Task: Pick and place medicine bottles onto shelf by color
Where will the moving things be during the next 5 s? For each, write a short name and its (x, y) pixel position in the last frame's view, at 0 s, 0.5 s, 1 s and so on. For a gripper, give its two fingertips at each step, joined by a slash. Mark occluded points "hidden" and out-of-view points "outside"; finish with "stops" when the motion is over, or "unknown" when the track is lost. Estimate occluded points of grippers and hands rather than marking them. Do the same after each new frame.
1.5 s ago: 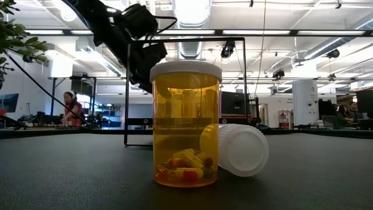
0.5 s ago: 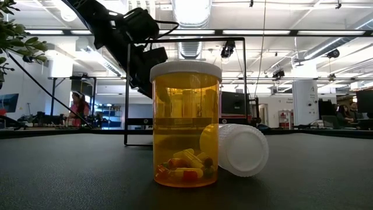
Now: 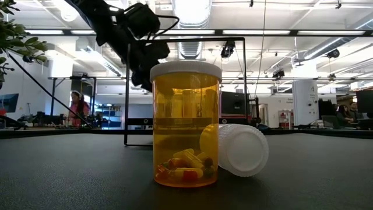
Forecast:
robot's left gripper: (165, 97)/(169, 95) (172, 77)/(176, 73) (168, 30)/(171, 21) outside outside outside outside (179, 3)/outside (202, 19)/outside (216, 4)/outside (214, 14)/outside
robot's right gripper: outside outside outside outside outside outside outside outside/(332, 12) (372, 15)/(343, 35) stops

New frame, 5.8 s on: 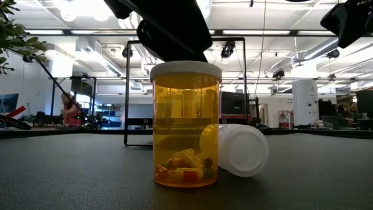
amber pill bottle with white cap: (186, 124) (186, 124) (186, 124) (188, 111) (201, 42) (195, 10) (164, 68) (168, 90) hidden hidden hidden
robot's left gripper: (203, 74)/(196, 37) (192, 83)/(181, 41) (195, 96)/(188, 66) (194, 93)/(189, 73) outside (192, 4)/outside (163, 62)/(169, 58) (167, 84)/(171, 82) (172, 99)/(177, 97) (171, 104)/(176, 102) (173, 106)/(177, 104)
robot's right gripper: (372, 14)/(342, 35) (372, 14)/(342, 35) (372, 14)/(342, 35) (372, 14)/(342, 35) (372, 13)/(342, 34) (370, 8)/(341, 31) (369, 5)/(340, 28) stops

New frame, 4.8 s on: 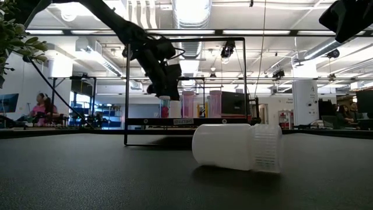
robot's left gripper: (173, 105)/(178, 103) (173, 106)/(177, 104) (173, 106)/(179, 104) (175, 80)/(181, 77) (181, 40)/(185, 32) (197, 7)/outside outside outside outside outside outside
robot's right gripper: (369, 4)/(339, 28) (369, 5)/(339, 28) (369, 5)/(339, 28) (369, 4)/(339, 28) (369, 5)/(339, 28) (369, 5)/(339, 28) (369, 5)/(339, 28) (369, 5)/(339, 28) outside outside outside

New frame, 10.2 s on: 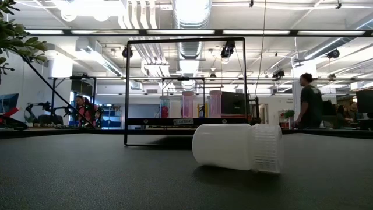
pink pill bottle: hidden hidden (251, 1) (251, 1) (251, 1) (240, 5) (195, 24) (161, 58) (155, 80) (156, 92) (160, 99)
robot's left gripper: outside outside outside outside outside outside (195, 11)/(196, 5) (162, 47)/(164, 43) (156, 70)/(156, 68) (157, 80)/(156, 78) (158, 93)/(157, 91)
robot's right gripper: outside outside outside outside outside outside outside outside outside/(270, 0) outside outside

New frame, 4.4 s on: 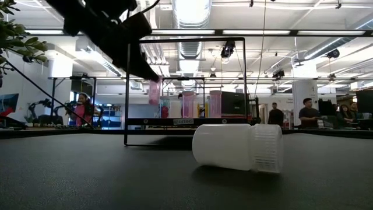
pink pill bottle: (155, 90) (160, 98) (163, 103) stops
black metal shelf: (186, 92) (190, 92) (194, 92) stops
robot's left gripper: (156, 78)/(155, 76) (156, 90)/(155, 89) (164, 92)/(163, 90) (164, 92)/(163, 90) (163, 93)/(162, 91) (162, 94)/(161, 92) (148, 84)/(146, 81) (133, 58)/(133, 56) (145, 8)/outside outside outside

